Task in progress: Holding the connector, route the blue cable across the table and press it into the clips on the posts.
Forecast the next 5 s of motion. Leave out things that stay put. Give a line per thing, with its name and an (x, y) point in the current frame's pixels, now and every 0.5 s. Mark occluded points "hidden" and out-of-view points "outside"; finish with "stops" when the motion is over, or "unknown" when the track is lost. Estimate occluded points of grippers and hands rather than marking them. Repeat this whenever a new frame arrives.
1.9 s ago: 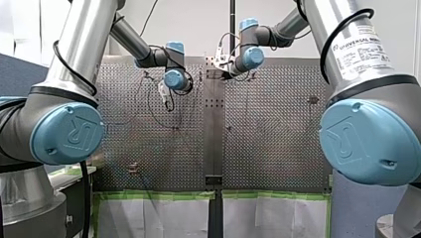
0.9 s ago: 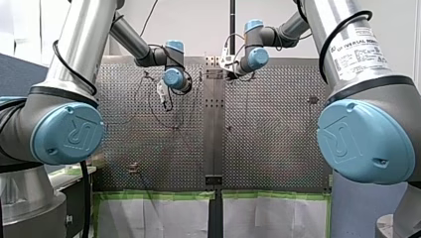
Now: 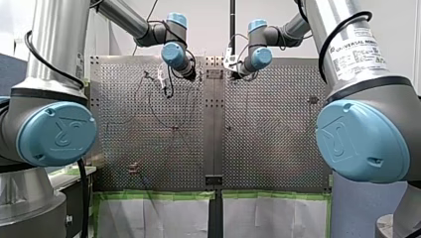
thin blue cable: (162, 120) (162, 120) (162, 120) (162, 120) (162, 120) (162, 120) (162, 120) (163, 120) (165, 122) (167, 123) (169, 124)
robot's left gripper: (193, 74) (204, 61) (212, 60) (216, 67) (215, 70) (216, 71) (215, 72) (213, 79) (215, 90) (216, 99) (217, 118)
robot's right gripper: (233, 76) (236, 75) (239, 76) (240, 76) (240, 76) (240, 76) (240, 76) (239, 77) (239, 87) (242, 101) (243, 112)

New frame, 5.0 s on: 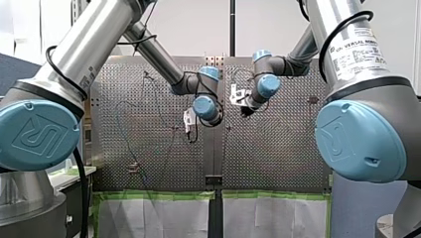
robot's left gripper: (217, 118) (217, 127) (223, 130) (221, 127) (220, 124) (221, 133) (220, 129) (222, 126) (226, 126) (226, 129) (223, 131)
robot's right gripper: (243, 112) (245, 123) (244, 125) (247, 126) (250, 127) (252, 126) (249, 124) (248, 125) (249, 121) (247, 121) (247, 129)

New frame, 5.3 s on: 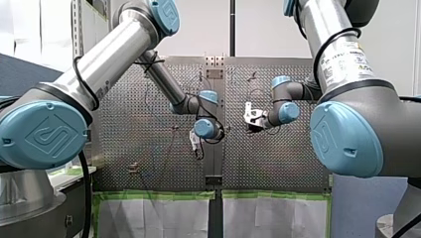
robot's left gripper: (222, 132) (221, 127) (218, 126) (219, 127) (227, 124) (226, 126) (242, 124) (245, 131) (248, 131) (248, 126) (249, 132)
robot's right gripper: (249, 128) (251, 125) (256, 121) (257, 121) (263, 121) (263, 121) (268, 122) (272, 122) stops

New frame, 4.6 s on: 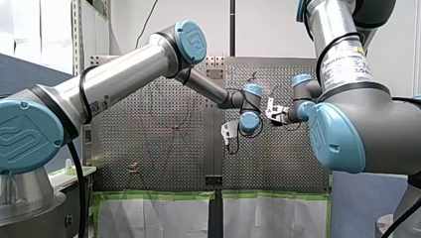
thin blue cable: (182, 121) (182, 121) (183, 120) (183, 119) (184, 118) (184, 115) (185, 113) stops
robot's left gripper: (249, 128) (249, 129) (246, 131) (247, 128) (246, 116) (250, 103) (252, 93) (253, 86) (245, 86) (245, 80) (243, 81)
robot's right gripper: (272, 122) (272, 122) (272, 122) (271, 120) (271, 101) (270, 88) (270, 78) (271, 69) (269, 70) (270, 69) (273, 70)

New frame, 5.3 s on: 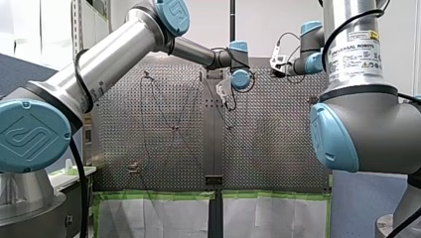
robot's left gripper: (243, 82) (246, 85) (241, 87) (249, 83) (244, 70) (238, 57) (227, 49) (226, 59) (223, 74) (218, 103) (216, 130)

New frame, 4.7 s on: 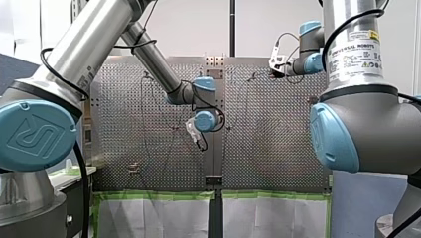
robot's left gripper: (219, 114) (212, 141) (209, 133) (200, 134) (186, 145) (181, 150) stops

